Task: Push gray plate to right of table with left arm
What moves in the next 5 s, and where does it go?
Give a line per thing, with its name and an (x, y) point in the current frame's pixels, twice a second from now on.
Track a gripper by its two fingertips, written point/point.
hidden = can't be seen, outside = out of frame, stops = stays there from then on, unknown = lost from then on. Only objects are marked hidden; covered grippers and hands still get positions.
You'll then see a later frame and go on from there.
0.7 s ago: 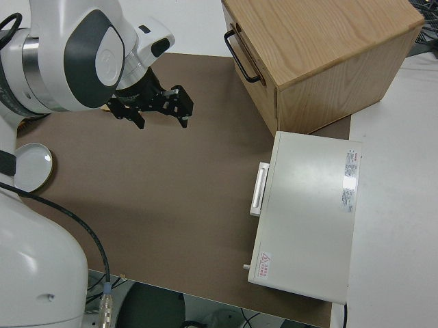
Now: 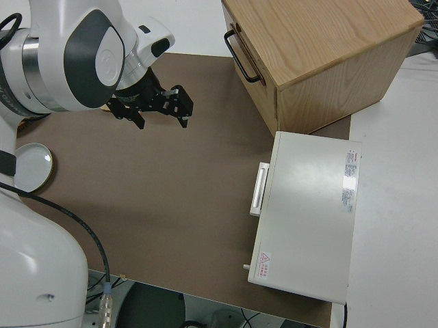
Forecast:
gray plate: (28, 168) (28, 168) (28, 168) (28, 168) (28, 168) (34, 167) (57, 170) (81, 174) (103, 177) (116, 178) (130, 180)
left gripper: outside outside outside outside (17, 173)/(18, 169) (18, 173)/(20, 169) (39, 177)/(40, 173) (61, 181)/(62, 177) (81, 185)/(83, 181) (96, 187)/(97, 182) (111, 188)/(112, 184)

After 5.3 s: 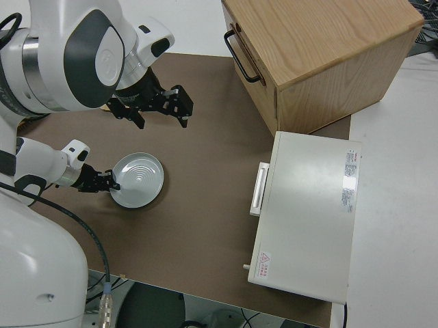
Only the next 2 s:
left gripper: (119, 189)/(120, 185) (103, 172)/(104, 168) (88, 158)/(90, 153) outside outside

